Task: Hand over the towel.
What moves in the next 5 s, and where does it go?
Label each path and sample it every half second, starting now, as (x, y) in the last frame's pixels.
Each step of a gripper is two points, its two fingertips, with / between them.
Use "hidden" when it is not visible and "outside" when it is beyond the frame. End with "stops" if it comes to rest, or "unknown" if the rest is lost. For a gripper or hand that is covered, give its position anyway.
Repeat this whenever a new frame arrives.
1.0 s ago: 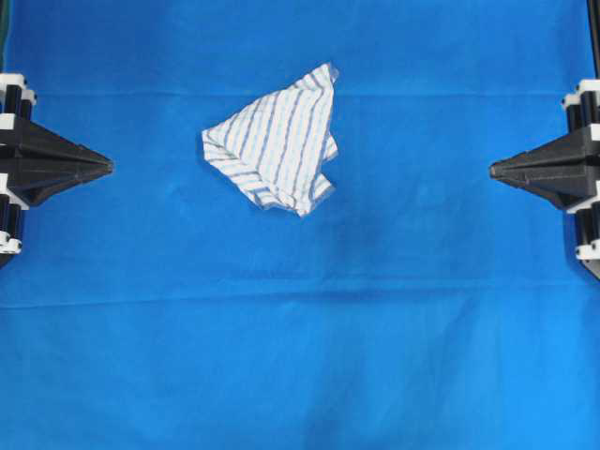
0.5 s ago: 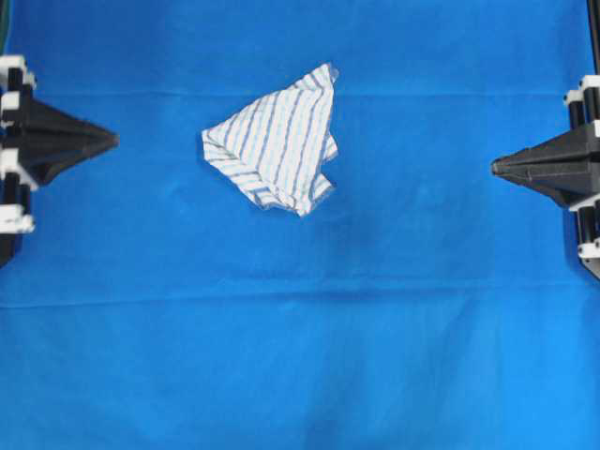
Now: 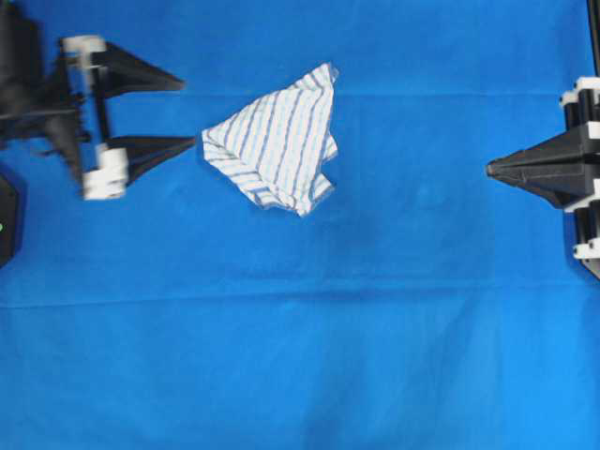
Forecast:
white towel with blue stripes: (278, 145) (278, 145) (280, 136) (284, 122) (308, 97) (323, 122) (323, 124) (311, 120) (299, 117) (293, 117) (310, 128)
robot's left gripper: (181, 73)/(194, 143) (258, 107)/(277, 162) (260, 124)/(277, 173) (270, 125)/(272, 131) (285, 75)/(287, 84) (297, 95)/(298, 105) (297, 98)/(298, 107) (297, 98)/(298, 108) (298, 101)/(300, 111) (302, 102)/(303, 112) (280, 64)/(288, 148)
robot's right gripper: (483, 195)/(481, 171) (469, 201)/(467, 178) (463, 204)/(460, 181) (462, 204)/(460, 181) (461, 189)/(460, 167) (453, 175)/(453, 153) (405, 180)/(407, 123) (286, 194)/(292, 114) (255, 186)/(261, 118) (260, 170)/(263, 134) (299, 171)/(302, 135)

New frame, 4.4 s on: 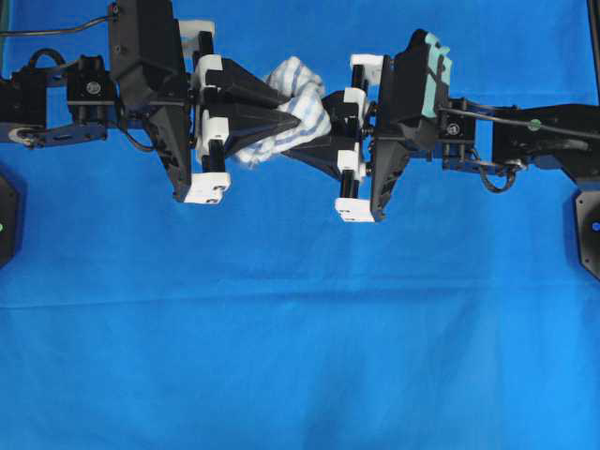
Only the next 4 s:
white towel with blue stripes: (290, 114) (307, 126) (324, 138) (341, 150) (321, 168) (309, 174) (303, 172) stops
robot's left gripper: (300, 102)/(301, 112) (293, 71)/(300, 138) (204, 61)/(209, 151) (200, 64)/(204, 155) (201, 67)/(205, 157) (203, 70)/(206, 159) (203, 71)/(207, 160) (210, 75)/(214, 163) (177, 84)/(177, 174)
robot's right gripper: (259, 171)/(262, 135) (284, 170)/(286, 134) (371, 172)/(373, 135) (334, 199)/(337, 168) (308, 219)/(311, 193) (305, 219)/(308, 192) (316, 218)/(323, 153) (377, 186)/(382, 105) (422, 181)/(427, 96)

